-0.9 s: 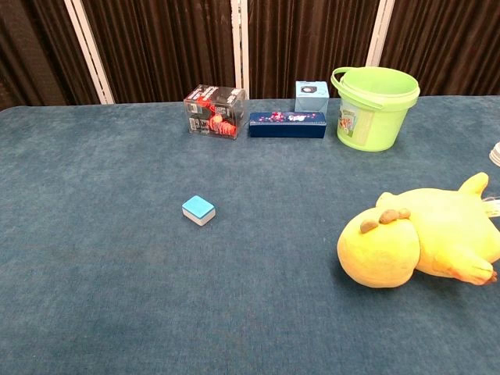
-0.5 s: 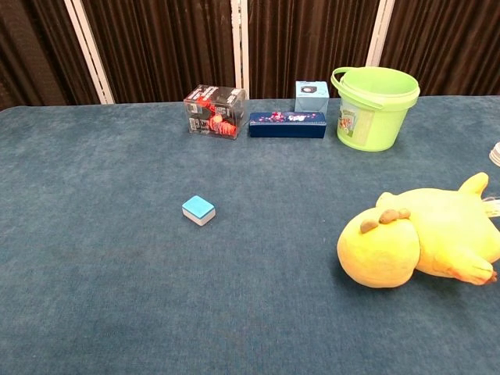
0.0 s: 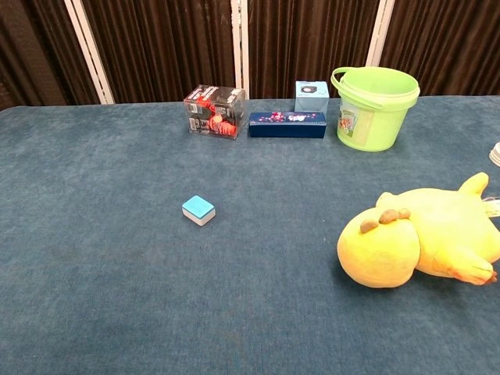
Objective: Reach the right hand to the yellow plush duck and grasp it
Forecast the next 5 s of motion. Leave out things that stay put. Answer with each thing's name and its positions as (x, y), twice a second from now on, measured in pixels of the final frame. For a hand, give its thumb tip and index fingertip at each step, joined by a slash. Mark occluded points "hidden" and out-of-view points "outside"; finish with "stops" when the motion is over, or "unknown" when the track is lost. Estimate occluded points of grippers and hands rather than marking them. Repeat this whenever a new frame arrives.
yellow plush duck: (422, 236) (422, 236) (422, 236) (421, 235) (418, 232) (424, 223) (424, 227) (430, 240) (426, 234) (434, 221) (424, 236)
right robot hand: outside (498, 181)/(488, 128) (485, 204)/(418, 152) (424, 220)/(367, 175) (415, 231)/(359, 186) (429, 215)/(376, 175) (434, 221)/(380, 183) (404, 246)/(343, 200) (421, 236)/(361, 194) (447, 212)/(391, 174) (427, 240)/(373, 197)

